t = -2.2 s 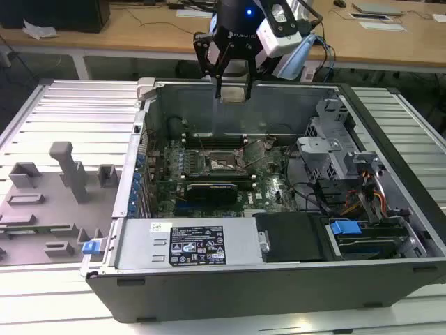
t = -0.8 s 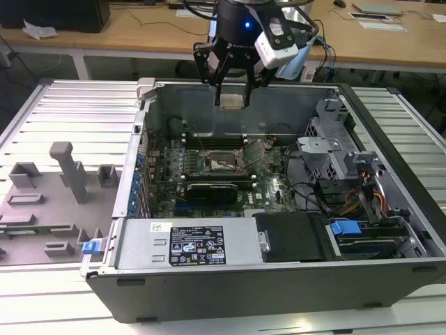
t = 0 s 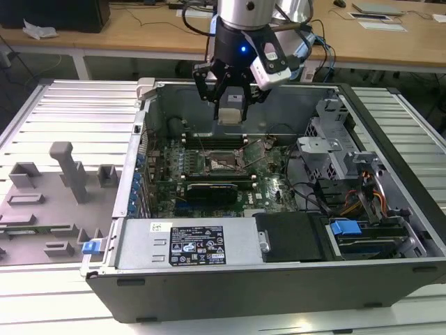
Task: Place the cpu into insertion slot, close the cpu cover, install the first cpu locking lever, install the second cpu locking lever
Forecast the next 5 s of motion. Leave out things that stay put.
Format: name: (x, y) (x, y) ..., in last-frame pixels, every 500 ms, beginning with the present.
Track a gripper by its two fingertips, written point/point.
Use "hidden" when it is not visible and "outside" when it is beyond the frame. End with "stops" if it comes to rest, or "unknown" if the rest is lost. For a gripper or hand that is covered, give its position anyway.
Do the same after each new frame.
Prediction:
square silver CPU chip: (229, 117) (228, 121) (227, 125) (226, 130) (226, 132) (226, 134) (226, 136) (226, 138) stops
gripper: (241, 120)/(218, 119) (240, 124)/(217, 124) (239, 129)/(216, 128) (238, 132)/(216, 132) (237, 136)/(215, 135) (238, 139)/(216, 136) (239, 141)/(217, 136) (239, 143)/(219, 136) (240, 144)/(220, 136) stops

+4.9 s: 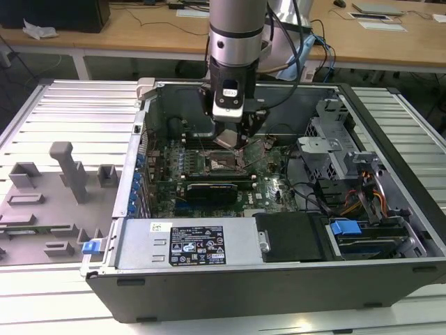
square silver CPU chip: (227, 140) (227, 140) (228, 141) (228, 142) (228, 143) (229, 143) (229, 144) (230, 144) (229, 146) (228, 147) (227, 149)
gripper: (240, 146)/(222, 136) (239, 148)/(224, 136) (239, 149)/(226, 137) (238, 151)/(227, 137) (238, 152)/(229, 138) (237, 154)/(230, 139) (236, 154)/(231, 139) (234, 156)/(232, 141) (234, 157)/(232, 142) (234, 159)/(232, 144) (232, 159)/(230, 144)

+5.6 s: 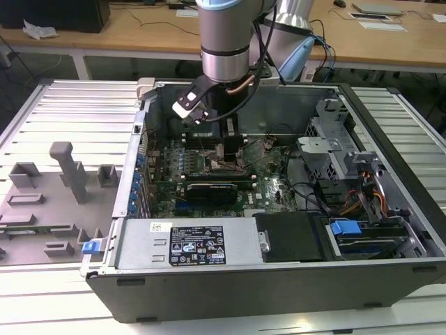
square silver CPU chip: (226, 151) (225, 153) (224, 154) (223, 156) (222, 158) stops
gripper: (230, 161)/(228, 147) (229, 163)/(227, 149) (227, 165)/(225, 150) (226, 166)/(224, 152) (225, 168)/(224, 154) (225, 169)/(224, 155) (224, 170)/(223, 156) (224, 170)/(223, 156) (224, 170)/(223, 155) (224, 169)/(223, 153) (224, 167)/(223, 150)

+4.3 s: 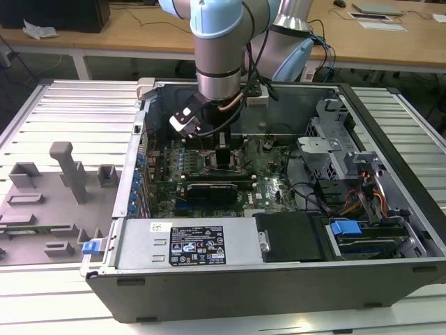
gripper: (224, 170)/(223, 154) (224, 167)/(223, 151) (224, 164)/(223, 153) (224, 159)/(224, 158) (222, 159)/(222, 158) (224, 159)/(224, 159) (224, 161)/(224, 160) (223, 162)/(223, 161) (224, 159)/(224, 159) (225, 151)/(225, 151) (225, 145)/(225, 145)

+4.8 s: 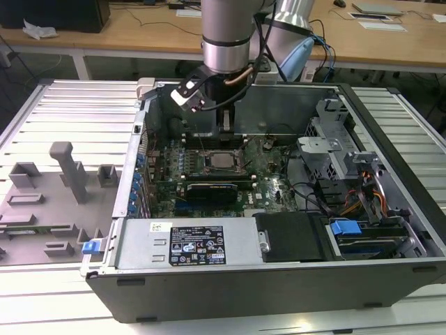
gripper: (225, 147)/(225, 146) (225, 145)/(225, 145) (225, 145)/(225, 145) (225, 145)/(225, 145) (225, 143)/(225, 143) (226, 141)/(226, 141) (235, 141)/(235, 141) (252, 141)/(252, 141) (262, 141)/(262, 141) (267, 142)/(267, 142) (267, 146)/(267, 146)

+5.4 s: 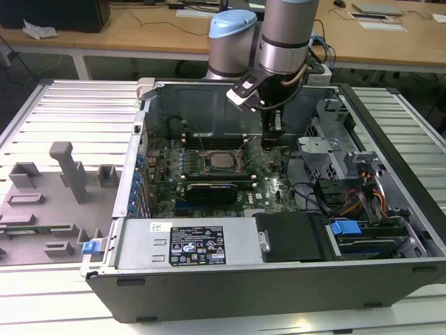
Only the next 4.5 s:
metal CPU socket cover: (248, 151) (246, 150) (242, 151) (237, 153) (231, 156) (225, 159) stops
gripper: (266, 146)/(266, 146) (261, 147)/(261, 146) (258, 147)/(258, 146) (252, 147)/(252, 146) (247, 147)/(247, 147) (245, 147)/(245, 147) (239, 148)/(239, 148) (233, 151)/(233, 151) (230, 154)/(230, 154) (225, 156)/(225, 156)

